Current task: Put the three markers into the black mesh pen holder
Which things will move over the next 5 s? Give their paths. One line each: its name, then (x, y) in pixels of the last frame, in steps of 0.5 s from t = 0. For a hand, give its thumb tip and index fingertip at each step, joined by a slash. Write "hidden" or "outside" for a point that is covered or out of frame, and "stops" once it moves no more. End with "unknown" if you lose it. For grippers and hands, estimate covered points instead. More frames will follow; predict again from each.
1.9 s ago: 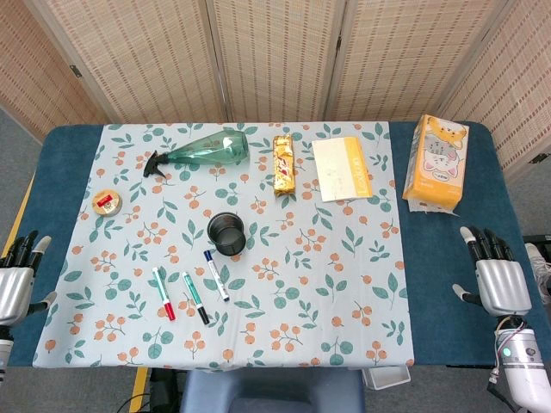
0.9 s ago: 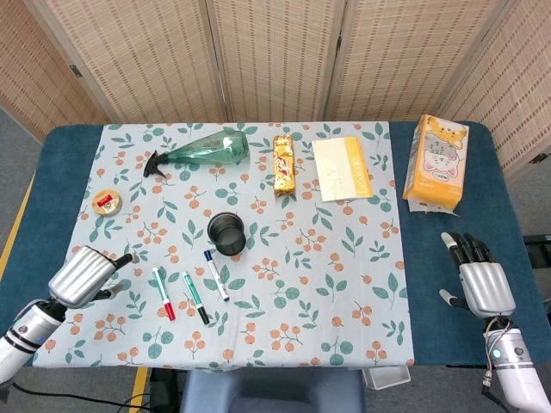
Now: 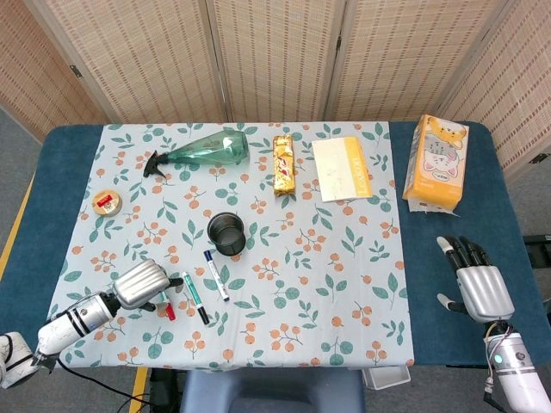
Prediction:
green marker with red cap: (164, 293) (164, 293) (164, 293) (164, 293) (164, 293) (164, 295) (161, 284) (164, 248) (196, 222) (227, 220) (224, 222)
left robot hand: (164, 305)/(181, 286) (162, 305)/(176, 292) (152, 310)/(167, 299) (160, 307)/(174, 297) (161, 309)/(176, 300) (164, 309)/(178, 301) (166, 300)/(176, 288) (173, 258)/(173, 245) (206, 224)/(201, 211) (236, 220)/(232, 208) (230, 219)/(227, 206)
right robot hand: (438, 295)/(438, 237) (438, 296)/(438, 239) (437, 299)/(436, 242) (438, 299)/(437, 242) (438, 301)/(437, 242) (439, 301)/(439, 242) (440, 302)/(442, 243) (442, 302)/(445, 243) (444, 302)/(446, 242) (446, 303)/(449, 243) (450, 307)/(454, 247)

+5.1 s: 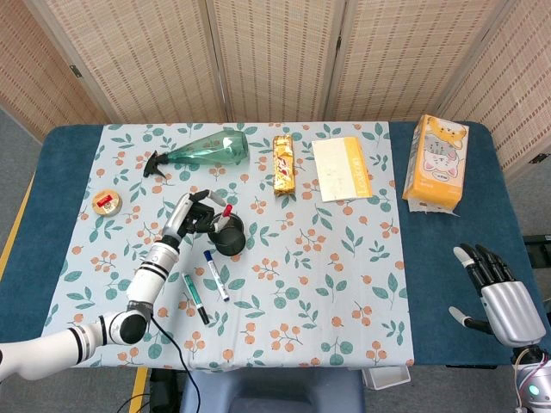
green marker with red cap: (222, 222) (232, 232) stops
green marker with black cap: (195, 298) (195, 298) (195, 298) (195, 298) (195, 298) (197, 299) (199, 299) (195, 286) (191, 230) (225, 223) (231, 225)
left robot hand: (227, 219)/(225, 205) (214, 236)/(209, 192) (178, 310)/(188, 275) (176, 323)/(193, 303) (186, 317)/(202, 305) (194, 314)/(210, 304) (198, 313)/(213, 304) (196, 298)/(208, 288) (201, 234)/(200, 221) (236, 224)/(233, 211) (242, 225)/(238, 213)
right robot hand: (450, 308)/(455, 248) (449, 309)/(452, 249) (443, 311)/(443, 251) (442, 311)/(441, 251) (442, 310)/(443, 250) (445, 309)/(446, 249) (448, 309)/(451, 248) (449, 308)/(452, 248) (445, 308)/(447, 249) (449, 307)/(452, 248) (450, 308)/(455, 249)

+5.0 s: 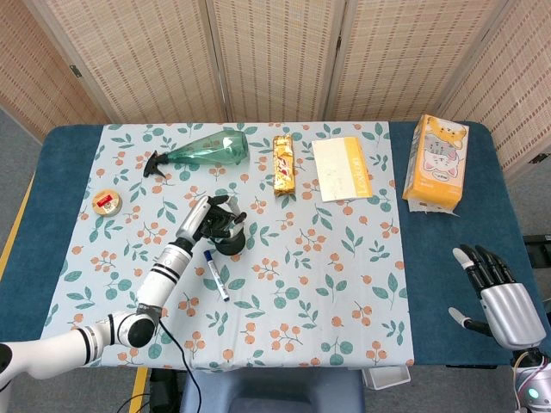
left robot hand: (242, 225)/(238, 213) (238, 245)/(243, 212) (226, 276)/(238, 234) (218, 313)/(233, 289) (216, 302)/(232, 290) (218, 297)/(235, 289) (220, 295)/(236, 289) (216, 298)/(230, 293) (221, 298)/(236, 293) (223, 298)/(237, 294) (216, 290)/(229, 284)
right robot hand: (450, 308)/(455, 249) (451, 310)/(455, 250) (448, 311)/(451, 251) (445, 311)/(446, 252) (445, 309)/(446, 249) (452, 306)/(457, 246) (480, 293)/(500, 232) (474, 294)/(492, 232) (474, 295)/(492, 233) (477, 296)/(495, 234) (478, 300)/(498, 238)

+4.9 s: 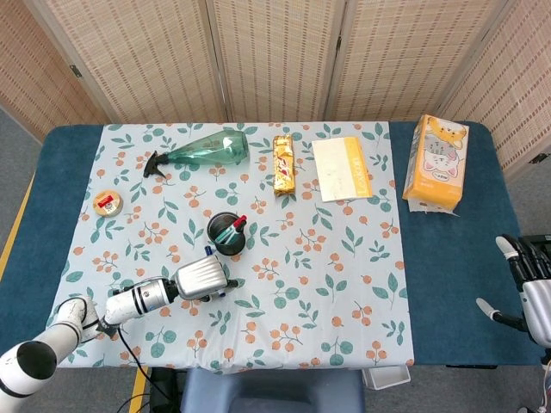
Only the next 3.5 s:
white marker with blue cap: (215, 271) (205, 246) (200, 211) (227, 224) (232, 228) (221, 226) (217, 225) (216, 225)
left robot hand: (217, 294)/(231, 289) (213, 273)/(220, 262) (213, 219)/(212, 204) (242, 225)/(238, 213) (245, 224)/(240, 214) (236, 235)/(228, 190) (147, 270)/(143, 214) (69, 303)/(62, 247)
right robot hand: (478, 299)/(498, 237) (478, 301)/(498, 238) (477, 299)/(497, 237) (480, 301)/(501, 239) (482, 305)/(506, 243) (484, 305)/(508, 244) (482, 301)/(504, 241) (487, 293)/(510, 234)

